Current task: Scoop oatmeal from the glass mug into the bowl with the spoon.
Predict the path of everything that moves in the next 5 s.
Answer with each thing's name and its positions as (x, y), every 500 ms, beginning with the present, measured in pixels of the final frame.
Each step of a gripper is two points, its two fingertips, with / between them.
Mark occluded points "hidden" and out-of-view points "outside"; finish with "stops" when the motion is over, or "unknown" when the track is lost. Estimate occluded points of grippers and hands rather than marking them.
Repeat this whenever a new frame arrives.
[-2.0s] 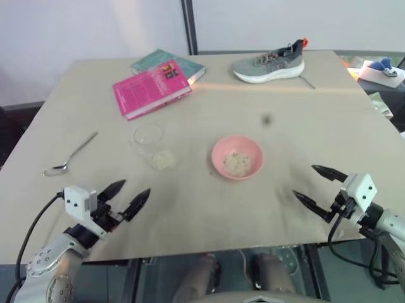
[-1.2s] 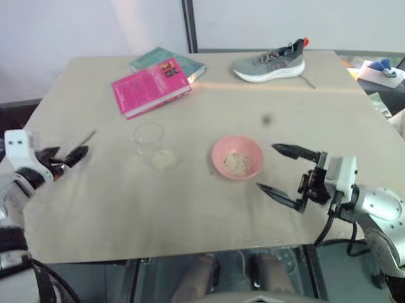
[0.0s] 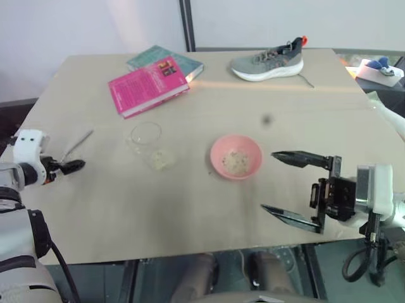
metal spoon: (65, 157) (70, 164) (75, 176) (77, 171) (73, 164) (63, 119) (155, 38) (192, 49) (194, 47) (216, 57) (244, 69)
glass mug: (152, 146) (152, 147) (150, 149) (151, 147) (151, 148) (155, 145) (144, 147) (139, 150) stops
left gripper: (81, 161)/(85, 162) (77, 170)/(91, 175) (81, 181)/(96, 185) (95, 163)/(99, 164) (78, 157)/(81, 159) (62, 112)/(66, 116) (157, 27)/(161, 32) (192, 40)/(196, 46) (198, 39)/(201, 45) (133, 76)/(146, 81) (51, 122)/(75, 126)
right gripper: (261, 205)/(271, 154) (258, 199)/(268, 150) (257, 197)/(267, 148) (257, 200)/(266, 150) (258, 194)/(268, 146) (252, 155)/(271, 114) (200, 35)/(230, 20) (187, 15)/(212, 18) (201, 13)/(210, 13) (229, 28)/(236, 26) (262, 45)/(268, 43)

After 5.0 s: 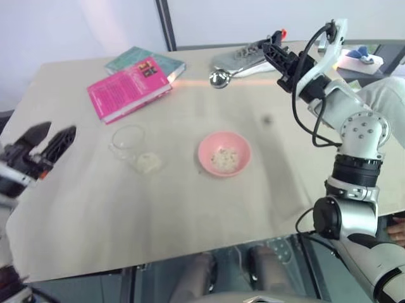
metal spoon: (244, 69) (241, 72) (241, 77) (197, 65) (181, 87) (180, 98) (184, 96) (188, 96) (195, 98) (205, 96) (215, 94)
glass mug: (137, 150) (142, 147) (140, 147) (151, 118) (163, 102) (170, 100) (172, 98) (180, 99) (182, 105) (186, 111) (188, 113)
left gripper: (51, 122)/(75, 126) (96, 137)/(118, 144) (114, 138)/(124, 143) (126, 102)/(134, 107) (139, 82)/(146, 86) (149, 79)/(154, 84) (154, 76)/(159, 82) (162, 77)/(166, 82) (165, 83)/(169, 87) (170, 87)/(173, 92) (171, 89)/(174, 94)
right gripper: (262, 45)/(268, 43) (261, 49)/(267, 46) (259, 54)/(265, 52) (209, 34)/(216, 32) (182, 63)/(188, 58) (175, 84)/(180, 79) (182, 74)/(187, 71) (187, 79)/(192, 74) (200, 74)/(205, 71) (214, 72)/(218, 69) (227, 73)/(231, 70)

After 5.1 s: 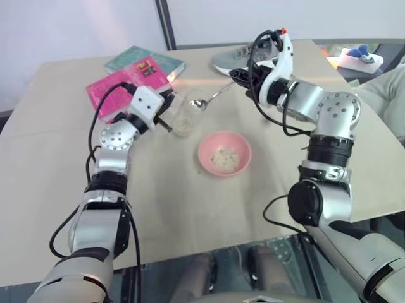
metal spoon: (217, 93) (231, 94) (241, 92) (251, 98) (249, 120) (245, 129) (228, 93) (199, 111) (184, 125) (182, 124) (211, 137)
glass mug: (189, 114) (192, 117) (195, 116) (197, 114) (195, 115) (192, 116) (186, 122) (185, 123) (178, 124) (177, 124) (201, 136)
left gripper: (171, 89)/(175, 95) (176, 94)/(178, 98) (178, 92)/(180, 97) (182, 88)/(183, 93) (180, 88)/(181, 94) (177, 91)/(179, 96) (169, 98)/(171, 104) (166, 100)/(169, 105) (155, 109)/(159, 112) (149, 108)/(158, 112) (142, 114)/(170, 122)
right gripper: (230, 73)/(234, 70) (248, 74)/(252, 70) (259, 73)/(265, 70) (274, 78)/(280, 76) (259, 102)/(265, 99) (246, 112)/(252, 109) (241, 68)/(247, 66) (201, 87)/(208, 83) (193, 93)/(217, 75) (192, 95)/(217, 75) (204, 107)/(227, 91)

